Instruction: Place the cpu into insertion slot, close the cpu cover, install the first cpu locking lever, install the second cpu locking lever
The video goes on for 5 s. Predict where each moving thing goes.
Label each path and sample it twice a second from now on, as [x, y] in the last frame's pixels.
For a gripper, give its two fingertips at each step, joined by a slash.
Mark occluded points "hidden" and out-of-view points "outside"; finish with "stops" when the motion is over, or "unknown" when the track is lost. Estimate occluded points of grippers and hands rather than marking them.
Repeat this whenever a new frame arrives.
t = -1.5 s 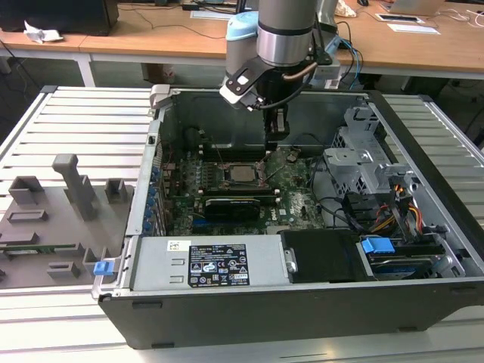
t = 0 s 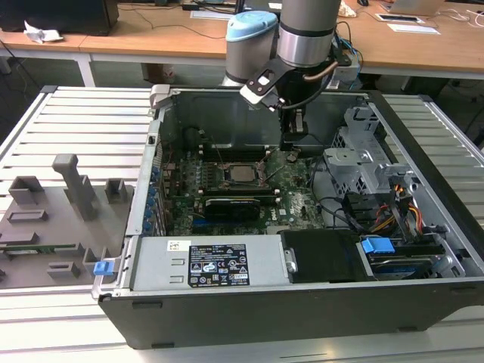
gripper: [285, 150]/[285, 150] [289, 151]/[289, 151] [291, 153]/[291, 152] [292, 155]/[292, 155] [292, 157]/[292, 157] [288, 158]/[288, 158] [284, 158]/[284, 158] [281, 158]/[281, 158] [279, 158]/[279, 158] stops

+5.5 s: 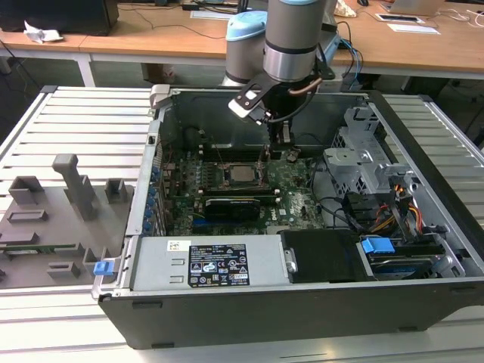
metal cpu cover: [261, 165] [260, 164] [256, 165] [251, 166] [249, 168] [247, 171] [244, 173] stops
cpu locking lever: [266, 170] [265, 170] [264, 170] [262, 170] [261, 170] [260, 171] [259, 171] [259, 171] [258, 171] [256, 172] [254, 174]
gripper: [275, 159]/[275, 159] [273, 159]/[273, 159] [271, 160]/[271, 159] [269, 160]/[269, 160] [266, 161]/[266, 161] [263, 162]/[263, 162] [261, 163]/[261, 163] [260, 164]/[260, 164] [260, 165]/[260, 164] [256, 168]/[256, 168] [251, 169]/[251, 169]

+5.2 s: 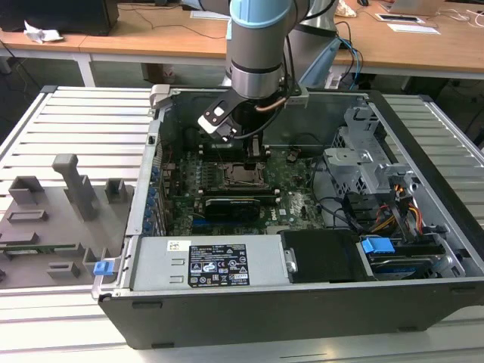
gripper: [250, 170]/[250, 170] [247, 172]/[247, 172] [241, 172]/[241, 172] [237, 173]/[237, 172] [236, 174]/[236, 174] [235, 175]/[235, 175] [237, 174]/[237, 174] [239, 173]/[239, 173] [242, 173]/[242, 173] stops

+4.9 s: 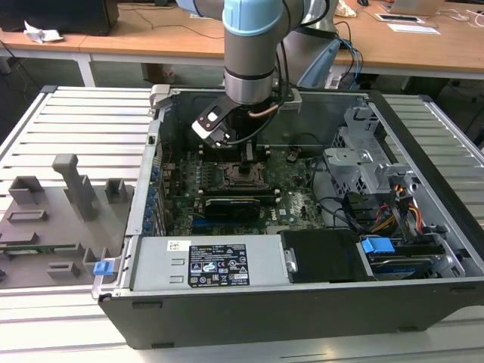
gripper: [245, 173]/[245, 173] [245, 172]/[245, 172] [245, 171]/[245, 171] [245, 168]/[245, 168] [246, 167]/[246, 167] [246, 166]/[246, 166] [246, 165]/[246, 165] stops

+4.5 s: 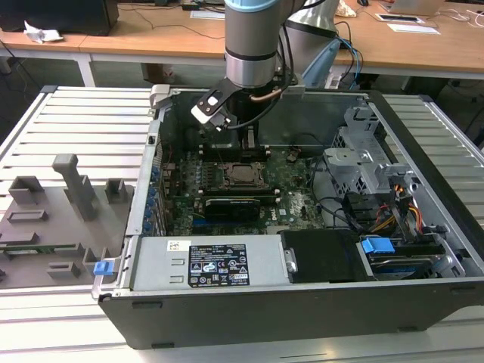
gripper: [246, 163]/[246, 163] [246, 162]/[246, 161] [246, 160]/[246, 159] [247, 155]/[247, 155] [247, 150]/[247, 150] stops

